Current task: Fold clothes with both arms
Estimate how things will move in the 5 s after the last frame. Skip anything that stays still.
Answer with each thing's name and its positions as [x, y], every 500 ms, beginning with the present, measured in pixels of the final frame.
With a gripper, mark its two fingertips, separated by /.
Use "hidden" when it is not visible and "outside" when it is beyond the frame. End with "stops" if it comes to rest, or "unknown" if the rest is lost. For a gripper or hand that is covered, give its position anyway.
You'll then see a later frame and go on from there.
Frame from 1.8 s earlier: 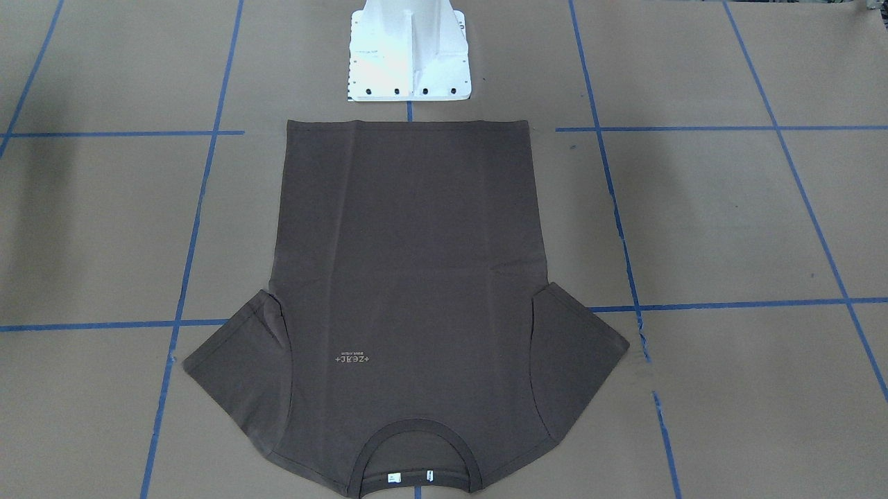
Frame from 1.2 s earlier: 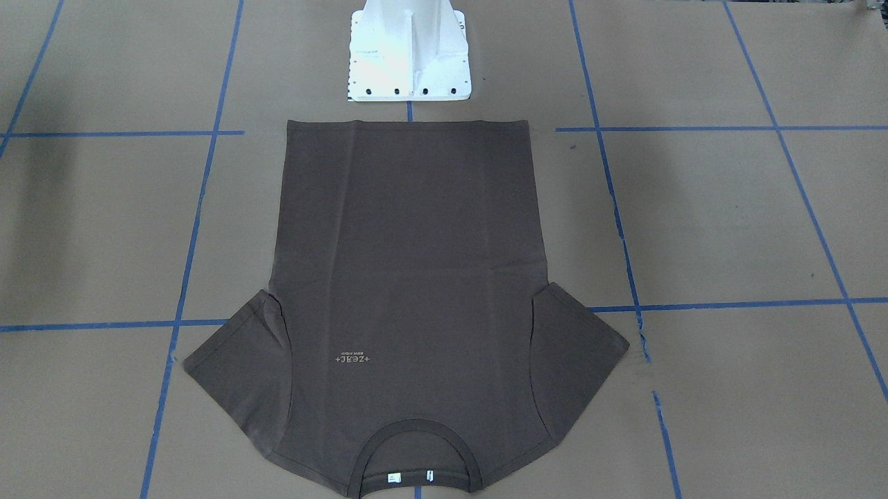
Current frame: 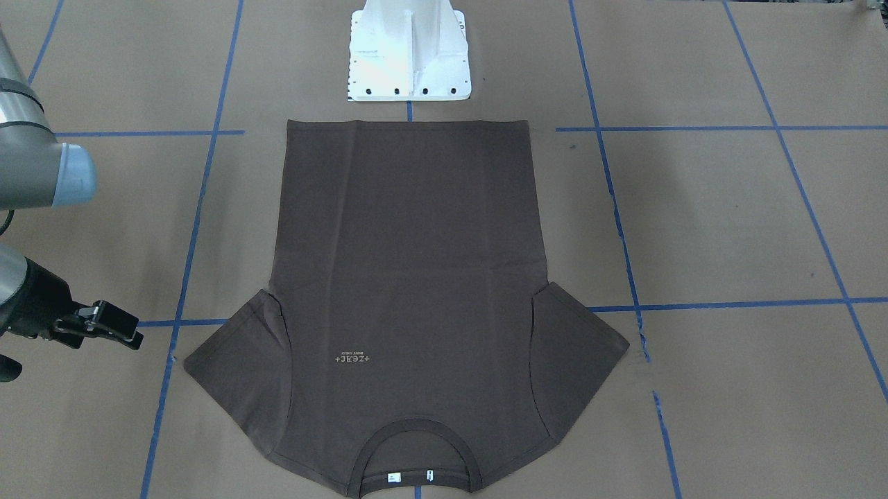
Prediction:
robot's left gripper: outside outside outside outside outside outside outside outside/[861, 219] [761, 300]/[710, 294] [673, 341]/[630, 345] [642, 345]/[605, 349]
robot's right gripper: [138, 339]/[83, 340] [193, 376]/[148, 364] [205, 372]/[166, 360] [206, 369]/[174, 360] [204, 368]/[203, 368] [287, 369]/[286, 368] [331, 373]/[326, 372] [335, 342]/[293, 336] [240, 282]/[196, 278] [196, 259]/[155, 255] [194, 256]/[152, 251]

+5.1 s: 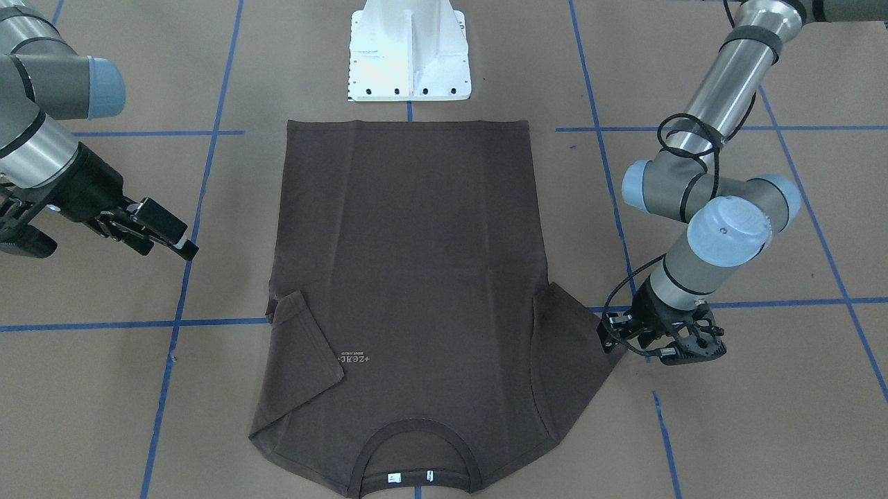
robot's left gripper: [639, 345]/[604, 349] [632, 347]/[608, 349] [617, 351]/[614, 351] [579, 361]/[578, 361] [510, 344]/[509, 344] [501, 336]/[485, 339] [507, 254]/[465, 256] [516, 229]/[475, 228] [517, 229]/[476, 228] [517, 228]/[476, 228] [525, 225]/[485, 225]
robot's right gripper: [194, 256]/[153, 251] [196, 259]/[155, 254] [199, 259]/[158, 254] [206, 258]/[164, 253] [218, 260]/[175, 256] [245, 254]/[202, 250] [330, 187]/[294, 180] [332, 140]/[303, 126] [309, 133]/[285, 119] [303, 132]/[285, 121] [299, 131]/[288, 125]

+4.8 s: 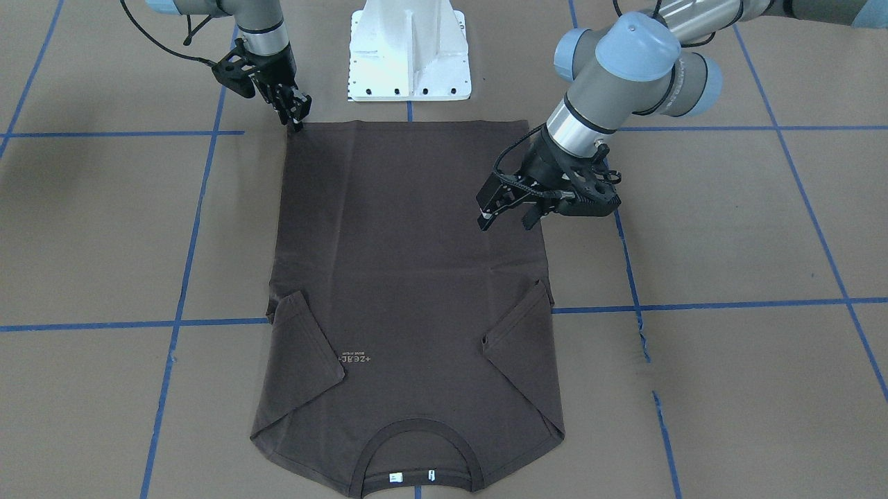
dark brown t-shirt: [409, 308] [409, 308] [409, 308] [409, 308] [409, 308] [409, 308] [409, 308] [409, 306] [410, 294] [410, 282] [411, 283]
robot's left gripper: [522, 228]/[481, 227] [529, 224]/[489, 224] [526, 191]/[489, 191] [518, 142]/[486, 147] [525, 127]/[497, 134] [529, 124]/[504, 132] [533, 126]/[510, 133] [529, 126]/[512, 132] [516, 123]/[516, 123] [501, 80]/[500, 80] [502, 95]/[501, 95]
robot's right gripper: [299, 131]/[288, 125] [295, 128]/[294, 127] [298, 122]/[298, 122] [299, 120]/[298, 120] [299, 120]/[298, 120] [299, 120]/[298, 120] [299, 120]/[299, 120] [299, 120]/[298, 120] [299, 120]/[299, 119] [290, 95]/[290, 94] [296, 117]/[295, 117]

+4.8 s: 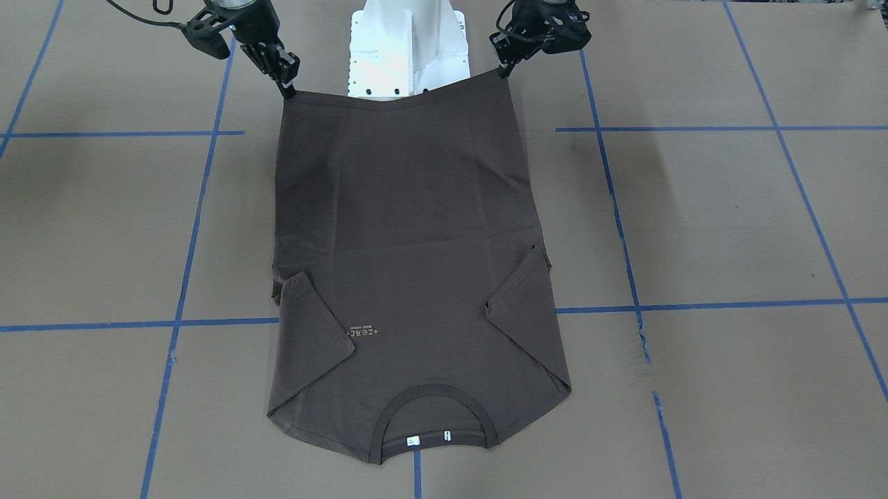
dark brown t-shirt: [411, 274] [412, 298] [414, 322] [415, 341] [415, 344] [415, 345] [415, 345] [415, 345] [415, 345] [415, 345] [385, 290]
robot's left gripper: [499, 76]/[499, 76] [513, 152]/[512, 152] [543, 253]/[543, 253] [571, 331]/[570, 331] [578, 350]/[577, 350] [581, 352]/[574, 355] [580, 339]/[561, 344] [585, 330]/[566, 335] stops
robot's right gripper: [292, 98]/[291, 98] [297, 176]/[296, 176] [279, 294]/[278, 294] [258, 374]/[257, 374] [256, 398]/[256, 397] [266, 402]/[261, 398] [295, 361]/[267, 340] [297, 275]/[273, 256] [287, 277]/[264, 257] [281, 273]/[268, 261] [276, 238]/[275, 238]

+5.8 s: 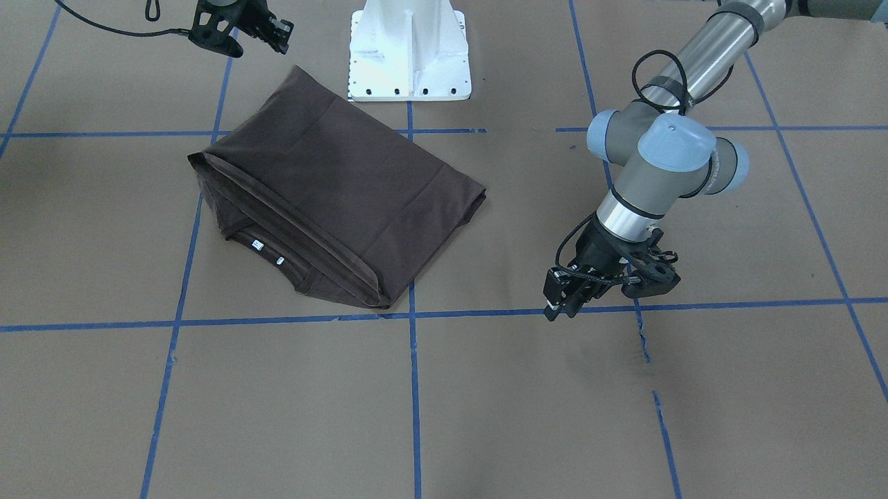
dark brown t-shirt: [333, 194] [333, 194] [333, 194] [333, 194] [334, 194] [335, 195] [337, 195] [358, 219] [389, 254] [416, 285] [421, 297]
robot's left gripper: [566, 316]/[547, 319] [533, 261]/[516, 262] [499, 188]/[483, 190] [489, 183]/[473, 186] [490, 187]/[474, 190] [489, 190]/[474, 193] [480, 193]/[478, 193] [511, 216]/[510, 216] [528, 294]/[527, 294] [523, 387]/[522, 387] [538, 407]/[536, 407]
robot's right gripper: [286, 51]/[283, 50] [294, 63]/[267, 56] [286, 102]/[251, 92] [282, 109]/[247, 99] [281, 111]/[246, 100] [281, 111]/[245, 101] [280, 111]/[245, 100] [287, 109]/[253, 99] [333, 116]/[298, 109] [350, 127]/[315, 120] [354, 151]/[319, 142]

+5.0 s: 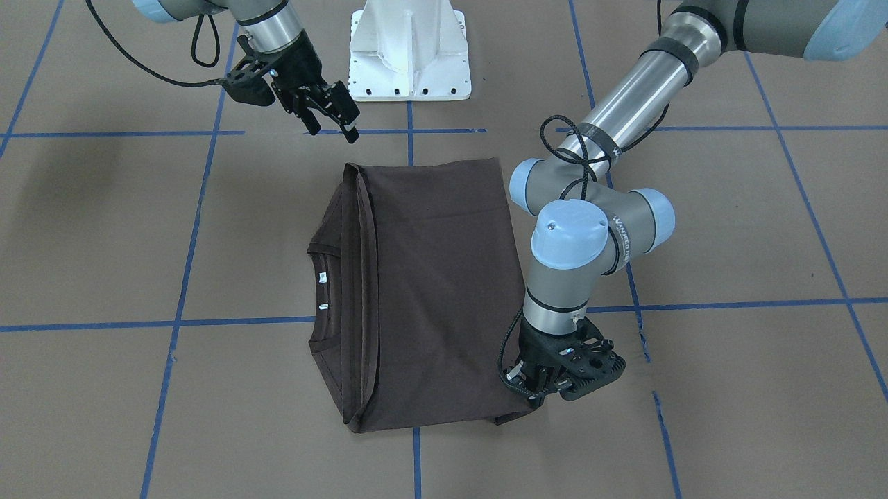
robot's left gripper: [536, 406]/[535, 407] [564, 364]/[541, 372] [567, 340]/[545, 346] [567, 337]/[545, 343] [561, 329]/[539, 334] [560, 326]/[538, 332] [560, 320]/[538, 325] [556, 313]/[533, 317] [556, 309]/[533, 313] stops
robot's right gripper: [354, 147]/[319, 140] [368, 180]/[328, 174] [372, 188]/[328, 187] [363, 190]/[318, 191] [323, 182]/[276, 185] [353, 209]/[305, 211] [365, 254]/[317, 253] [338, 267]/[288, 269] [365, 235]/[327, 228] [380, 207]/[352, 194] [377, 202]/[351, 188]

